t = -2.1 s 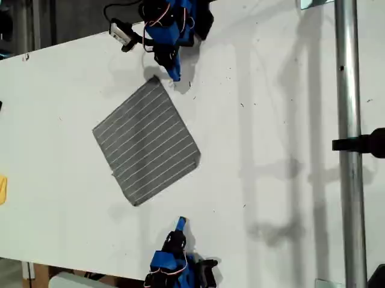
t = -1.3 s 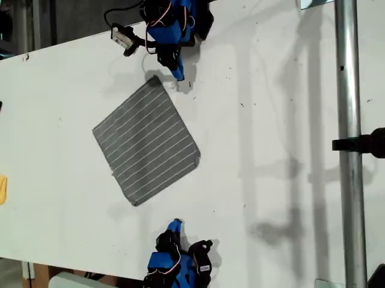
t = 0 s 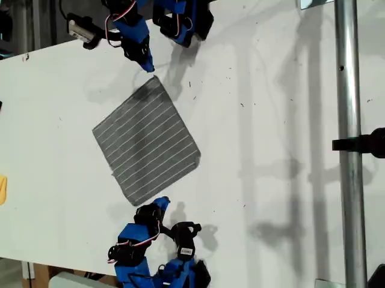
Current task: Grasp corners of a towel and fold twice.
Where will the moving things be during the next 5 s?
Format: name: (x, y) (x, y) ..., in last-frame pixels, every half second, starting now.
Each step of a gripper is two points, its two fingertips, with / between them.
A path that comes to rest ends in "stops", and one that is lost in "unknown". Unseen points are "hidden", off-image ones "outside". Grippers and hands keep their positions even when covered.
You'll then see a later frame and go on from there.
robot's left gripper: (165, 194)/(165, 194) (165, 184)/(165, 184) (166, 182)/(166, 182) (170, 185)/(170, 185) (170, 185)/(170, 185) (170, 186)/(170, 186) (171, 185)/(171, 185) (178, 173)/(175, 186) (184, 158)/(179, 172) (188, 158)/(183, 170) (190, 162)/(189, 167)
robot's right gripper: (148, 66)/(148, 66) (126, 65)/(126, 65) (129, 63)/(132, 87) (145, 69)/(148, 92) (150, 70)/(151, 91) (151, 72)/(153, 87) (152, 76)/(152, 76) stops

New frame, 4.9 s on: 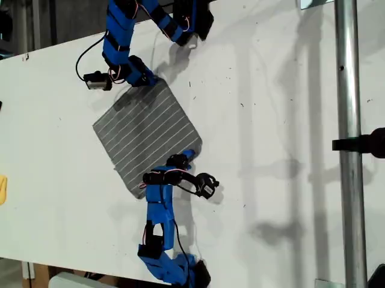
gray striped towel: (147, 136) (147, 136) (147, 136) (149, 139) (156, 151) (156, 154) (157, 158) stops
robot's left gripper: (190, 160)/(187, 169) (189, 166)/(186, 174) (189, 160)/(187, 163) (190, 164)/(190, 165) (192, 183)/(192, 183) (190, 200)/(190, 201) (176, 204)/(173, 217) (183, 200)/(178, 217) (195, 189)/(189, 205) (199, 190)/(193, 206) (198, 189)/(197, 192)
robot's right gripper: (153, 76)/(153, 77) (153, 76)/(153, 77) (153, 77)/(153, 77) (159, 84)/(159, 85) (173, 103)/(173, 103) (175, 109)/(175, 109) stops

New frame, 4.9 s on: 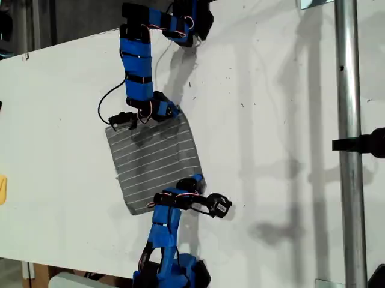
gray striped towel: (156, 160) (165, 158) (173, 156) (168, 161) (155, 163) (152, 163) (152, 161) (153, 160) stops
robot's left gripper: (199, 190)/(196, 200) (198, 189)/(197, 189) (211, 195)/(211, 195) (186, 200)/(186, 200) (154, 203)/(154, 203) (143, 201)/(143, 201) (162, 201)/(162, 201) (172, 201)/(170, 207) (162, 216)/(160, 231) (170, 228)/(171, 241) (185, 221)/(185, 224)
robot's right gripper: (174, 107)/(174, 107) (174, 107)/(174, 107) (186, 99)/(186, 99) (158, 111)/(158, 111) (125, 122)/(125, 122) (117, 112)/(117, 112) (140, 111)/(140, 111) (149, 108)/(149, 109) (144, 96)/(146, 109) (144, 75)/(143, 90) (171, 67)/(167, 85)

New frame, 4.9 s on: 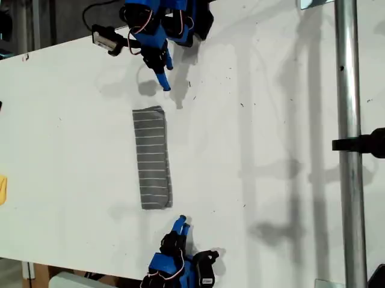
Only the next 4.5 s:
gray striped towel: (152, 158) (152, 158) (152, 158) (152, 158) (153, 157) (162, 124) (167, 119) (168, 131) (168, 134) (168, 134)
robot's left gripper: (185, 222)/(187, 228) (186, 219)/(186, 219) stops
robot's right gripper: (169, 68)/(165, 84) (164, 69)/(161, 91) (146, 92)/(147, 114) (147, 105)/(147, 123) (146, 120)/(146, 123) (153, 79)/(153, 80) (155, 105)/(155, 106) (159, 124)/(159, 128) (126, 121)/(125, 131) (163, 82)/(163, 82)

